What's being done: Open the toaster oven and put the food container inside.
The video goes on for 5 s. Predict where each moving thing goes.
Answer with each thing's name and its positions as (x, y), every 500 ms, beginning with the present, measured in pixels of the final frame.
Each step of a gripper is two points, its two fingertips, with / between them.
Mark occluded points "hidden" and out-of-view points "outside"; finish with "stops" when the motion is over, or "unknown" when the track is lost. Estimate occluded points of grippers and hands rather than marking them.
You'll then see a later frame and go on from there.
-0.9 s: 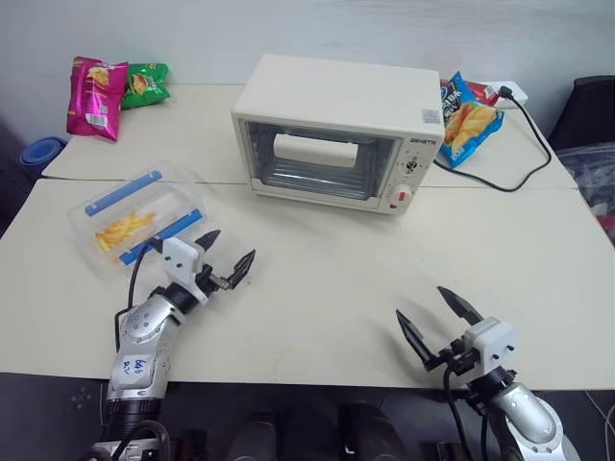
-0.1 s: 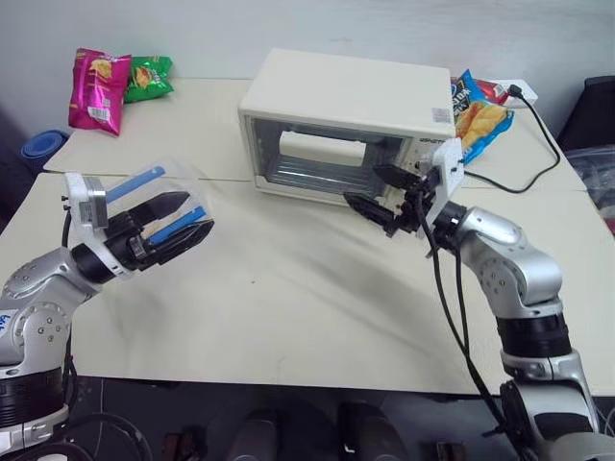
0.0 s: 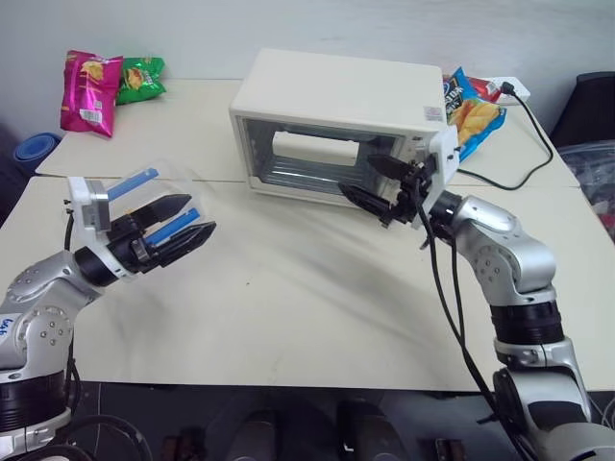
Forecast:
clear food container with blue clips and fries: (135, 214) (134, 214) (133, 214) (136, 214) (137, 214) (144, 212) (133, 216) (127, 209) (164, 178) (313, 200) (321, 205)
glass toaster oven door with white handle: (316, 161) (309, 183) (303, 206) (306, 226) (306, 230) (313, 231) (306, 233) (301, 233) (306, 232) (301, 232) (308, 232)
left gripper: (191, 197)/(216, 224) (209, 170)/(222, 185) (226, 143)/(228, 146) (262, 210)/(264, 213) (153, 250)/(174, 252) (71, 247)/(86, 250) (82, 235)/(86, 240) (89, 223)/(91, 227) (116, 178)/(118, 182) (266, 174)/(267, 179) (272, 164)/(272, 172)
right gripper: (367, 158)/(338, 184) (346, 198)/(327, 235) (325, 238)/(316, 285) (391, 260)/(371, 301) (391, 232)/(365, 274) (371, 215)/(346, 262) (361, 215)/(336, 264) (362, 213)/(338, 261) (376, 218)/(351, 264) (398, 230)/(369, 271) (397, 236)/(369, 271)

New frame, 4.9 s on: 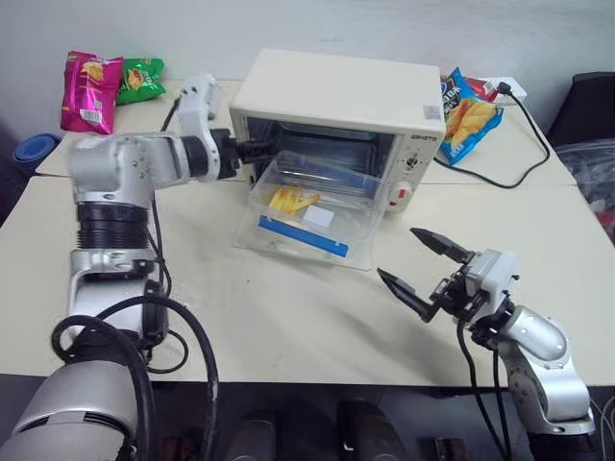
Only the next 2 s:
clear food container with blue clips and fries: (318, 205) (331, 205) (318, 172) (312, 159) (308, 159)
left gripper: (276, 145)/(276, 154) (256, 238)/(257, 243) (269, 186)/(272, 189) (237, 193)/(243, 204) (205, 215)/(213, 245)
right gripper: (410, 229)/(377, 268) (345, 268)/(340, 281) (341, 206)/(337, 212) (362, 215)/(360, 218) (360, 249)/(358, 252)

